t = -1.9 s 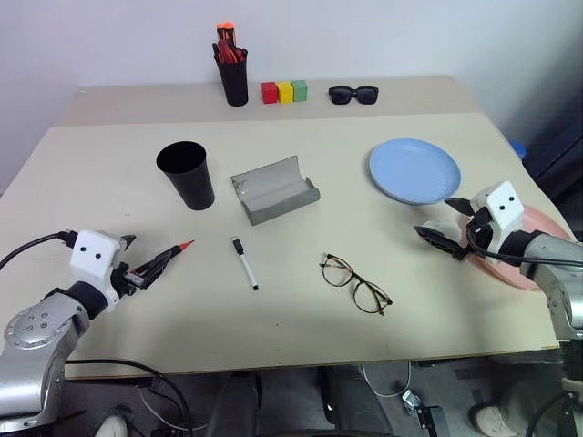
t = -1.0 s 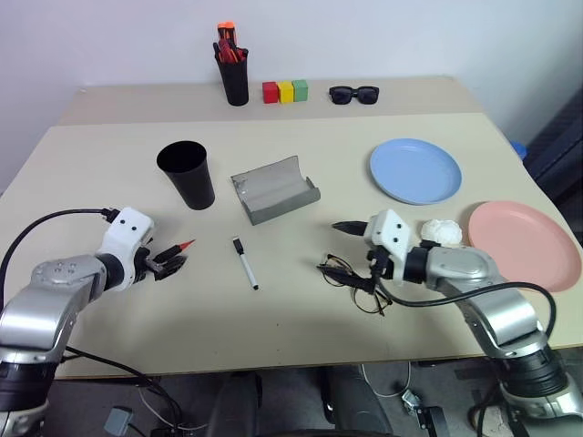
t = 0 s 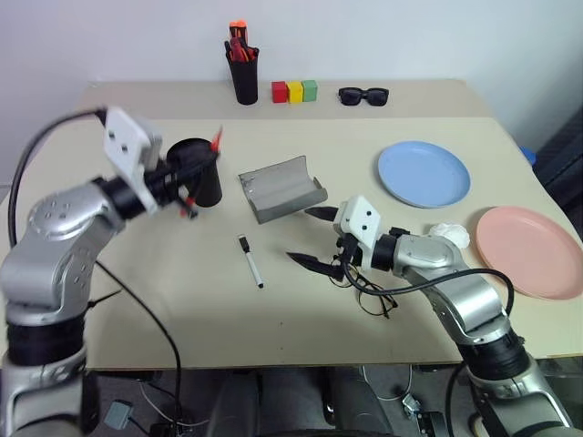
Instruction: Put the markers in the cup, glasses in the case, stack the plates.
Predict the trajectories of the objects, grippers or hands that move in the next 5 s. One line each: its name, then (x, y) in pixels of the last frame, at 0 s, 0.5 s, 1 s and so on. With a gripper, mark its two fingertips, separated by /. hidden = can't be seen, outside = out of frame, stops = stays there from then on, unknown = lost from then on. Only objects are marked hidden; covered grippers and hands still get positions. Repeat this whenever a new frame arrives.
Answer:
red and black marker: (201, 173) (170, 110) (189, 162) (194, 178) stops
white marker with black cap: (245, 263) (245, 263) (245, 263) (245, 263) (245, 263) (236, 255) (231, 225) (178, 128) (168, 131) (182, 159) (191, 177)
left gripper: (212, 150)/(219, 156) (165, 80)/(174, 81) (157, 104)/(193, 111) (186, 127)/(231, 147) (208, 219)/(245, 232) (220, 237)/(241, 244) (233, 209)/(240, 214) (174, 110)/(184, 112) (162, 112)/(171, 113) (193, 145)/(217, 152) (247, 189)/(279, 203)
right gripper: (304, 210)/(286, 253) (298, 146)/(267, 182) (293, 149)/(262, 187) (305, 168)/(277, 206) (308, 179)/(286, 220) (303, 185)/(283, 227) (298, 191)/(279, 233) (280, 177)/(257, 220) (275, 172)/(251, 214) (293, 179)/(269, 221) (324, 192)/(304, 233)

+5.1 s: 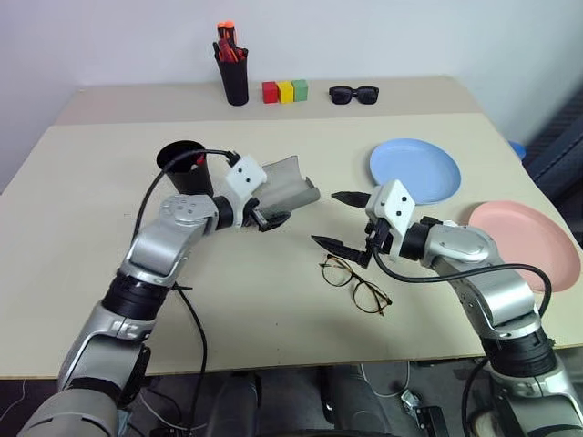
grey glasses case: (276, 191) (281, 196) (290, 209) (292, 220) (294, 221) (295, 222) (295, 226) (295, 231) (295, 234) (298, 238) (301, 242)
round tortoiseshell eyeglasses: (355, 284) (355, 284) (355, 284) (355, 284) (316, 237) (279, 206) (286, 219) (292, 232) (298, 242) (301, 244) (303, 246)
left gripper: (258, 198)/(291, 213) (275, 209)/(290, 218) (286, 222)/(291, 233) (288, 214)/(292, 240) (241, 227)/(252, 248) (203, 235)/(220, 253) (236, 221)/(248, 235) (268, 206)/(276, 216) (290, 204)/(293, 210) stops
right gripper: (331, 195)/(311, 236) (368, 214)/(346, 252) (376, 242)/(357, 272) (363, 260)/(353, 277) (320, 220)/(314, 230) (280, 193)/(277, 198) (303, 208)/(298, 221) (326, 224)/(319, 243) (346, 234)/(337, 259) stops

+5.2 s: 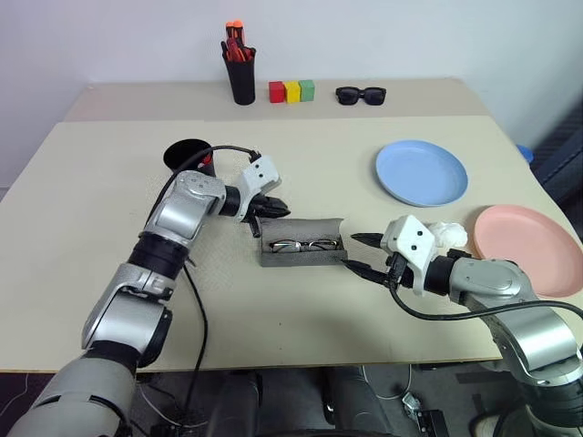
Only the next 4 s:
grey glasses case: (302, 243) (302, 258) stops
blue plate: (415, 171) (417, 172) (422, 167) (451, 181) (514, 232) (527, 242) stops
white crumpled paper ball: (441, 231) (441, 231) (441, 231) (441, 231) (441, 231) (459, 232) (488, 233) (506, 234) hidden
left gripper: (288, 206)/(291, 212) (281, 227)/(283, 235) (272, 212)/(275, 219) (274, 216)/(277, 222) (291, 214)/(294, 221) (290, 216)/(293, 223) (284, 219)/(287, 225) (247, 222)/(251, 227) (198, 224)/(203, 229)
right gripper: (350, 236)/(341, 259) (376, 212)/(367, 231) (410, 190)/(405, 202) (436, 201)/(427, 213) (489, 229)/(469, 249) (488, 220)/(465, 243) (502, 226)/(485, 243) (480, 214)/(462, 233) (435, 190)/(409, 218)

